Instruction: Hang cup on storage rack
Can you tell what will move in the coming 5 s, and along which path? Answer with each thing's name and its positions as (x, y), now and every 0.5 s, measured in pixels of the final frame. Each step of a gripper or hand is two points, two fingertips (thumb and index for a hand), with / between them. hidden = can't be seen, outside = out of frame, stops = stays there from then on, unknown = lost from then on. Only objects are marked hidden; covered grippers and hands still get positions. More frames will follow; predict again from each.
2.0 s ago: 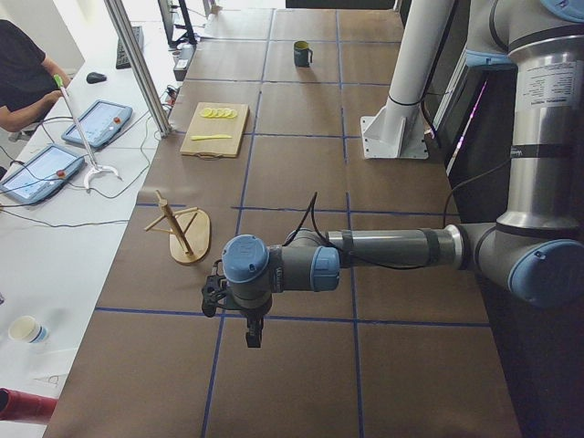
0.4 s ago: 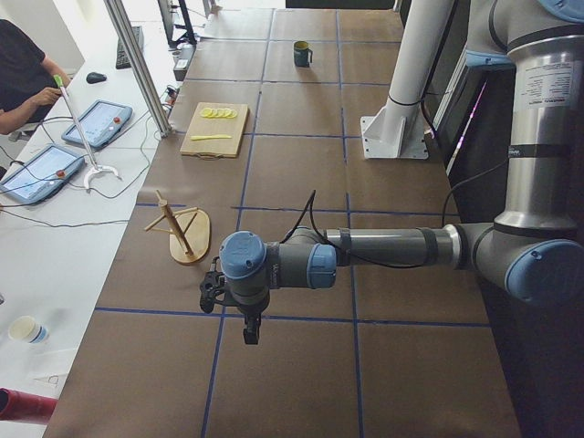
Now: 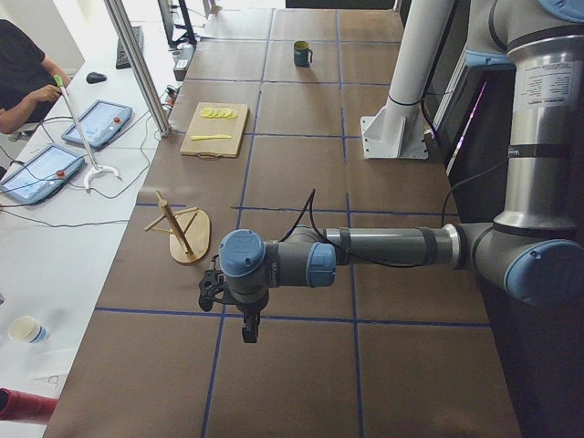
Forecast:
dark teal cup: (302, 54) (302, 54) (302, 54) (302, 54) (302, 54) (302, 54) (302, 54) (300, 53) (293, 49) (286, 45) (288, 78)
hand on the left: (55, 87)/(61, 90) (52, 87)/(58, 91) (50, 87)/(57, 92) (51, 89)/(57, 93) (51, 91)/(57, 95) (52, 92)/(58, 95) (49, 89)/(57, 94) (44, 82)/(53, 89) (41, 79)/(52, 86) stops
robot's right gripper: outside outside (279, 12)/(282, 7) (288, 29)/(291, 24) (294, 39)/(296, 33) (298, 44)/(299, 37) (301, 48)/(302, 41) (300, 49)/(301, 43) (299, 45)/(299, 44) (288, 35)/(288, 35) (290, 68)/(291, 67)

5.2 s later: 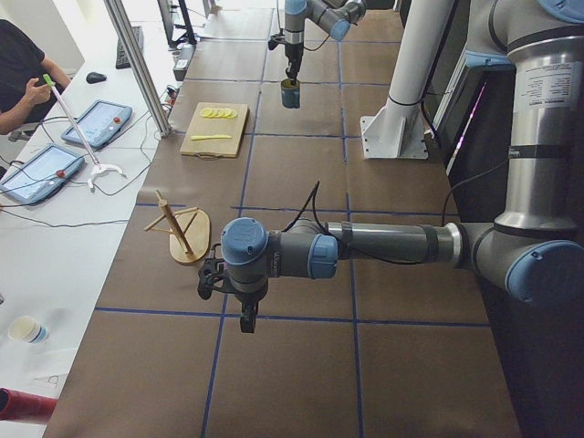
dark teal cup: (290, 94) (293, 120) (295, 126) stops
hand on the left: (38, 79)/(50, 87) (38, 79)/(50, 86) (38, 79)/(51, 87) (39, 80)/(51, 88) (42, 82)/(53, 90) (49, 91)/(56, 96) (53, 93)/(59, 97) stops
robot's left gripper: (251, 325)/(256, 291) (251, 325)/(256, 291) (251, 325)/(256, 291) (250, 324)/(255, 290) (254, 291)/(262, 259) (271, 233)/(281, 205) (269, 187)/(283, 165) (275, 155)/(293, 139) (290, 142)/(309, 132) (287, 147)/(305, 137) (296, 147)/(313, 137)
robot's right gripper: (293, 84)/(294, 84) (296, 113)/(297, 113) (299, 117)/(299, 116) (297, 120)/(302, 113) (281, 99)/(290, 90) (269, 73)/(278, 65) (265, 53)/(272, 45) (268, 42)/(272, 34) (272, 37)/(276, 29) stops

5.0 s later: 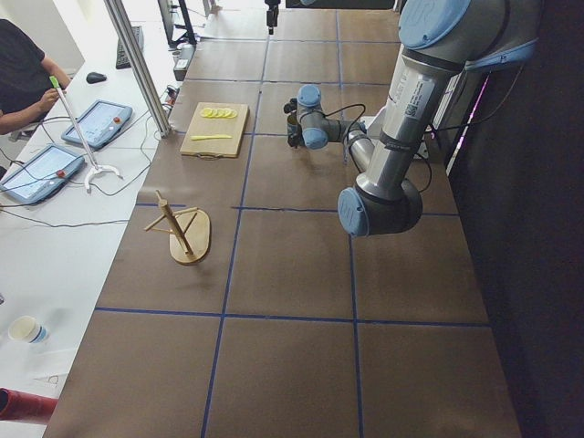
dark teal cup: (297, 129) (297, 129) (297, 129) (294, 126) (288, 121) (282, 117) (255, 112) (222, 113) (201, 127) (180, 141) (161, 148)
robot's left gripper: (297, 147)/(314, 137) (302, 147)/(319, 137) (301, 144)/(318, 134) (298, 143)/(315, 134) (301, 141)/(309, 136) (296, 132)/(300, 130) (269, 123)/(272, 119) (240, 122)/(241, 117) (233, 139)/(232, 133) (205, 144)/(203, 138) (171, 142)/(168, 136)
robot's right gripper: (272, 35)/(275, 28) (272, 35)/(275, 28) (272, 36)/(275, 28) (272, 36)/(275, 28) (271, 36)/(275, 28) (269, 34)/(273, 27) (267, 29)/(271, 23) (265, 25)/(270, 18) stops

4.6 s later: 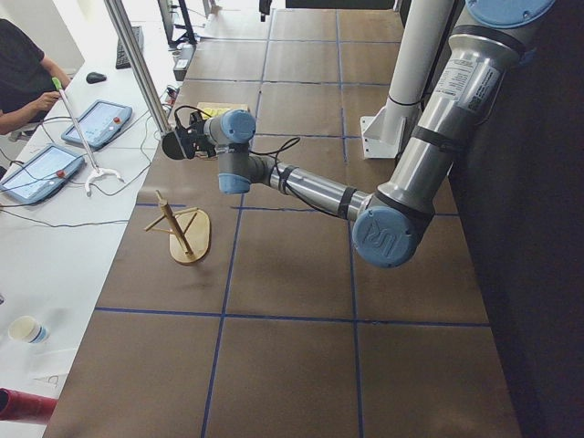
dark teal cup: (175, 144) (157, 150) (144, 156) (145, 163) (146, 170) (143, 175) (143, 179) (148, 184) (153, 189) (157, 194) (158, 199)
robot's left gripper: (196, 142)/(194, 136) (167, 143)/(163, 137) (160, 143)/(156, 139) (161, 151)/(156, 148) (160, 156)/(155, 153) (156, 160)/(151, 157) (157, 165)/(152, 162) (162, 171)/(157, 168) (167, 176)/(162, 173) (172, 179)/(167, 177) (176, 188)/(170, 185)

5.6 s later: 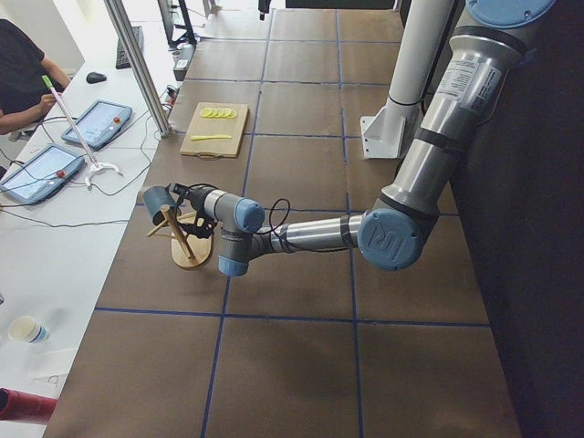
robot's left gripper: (179, 191)/(172, 188) (191, 196)/(167, 187) (196, 196)/(171, 185) (201, 187)/(176, 169) (191, 195)/(179, 162) (174, 247)/(174, 211) (174, 288)/(181, 256) (218, 321)/(226, 289) (242, 332)/(250, 298) stops
robot's right gripper: (263, 21)/(267, 14) (263, 21)/(267, 15) (263, 21)/(267, 15) (264, 20)/(269, 13) (264, 17)/(269, 11) (268, 11)/(272, 4) (276, 3)/outside outside (295, 1)/outside stops

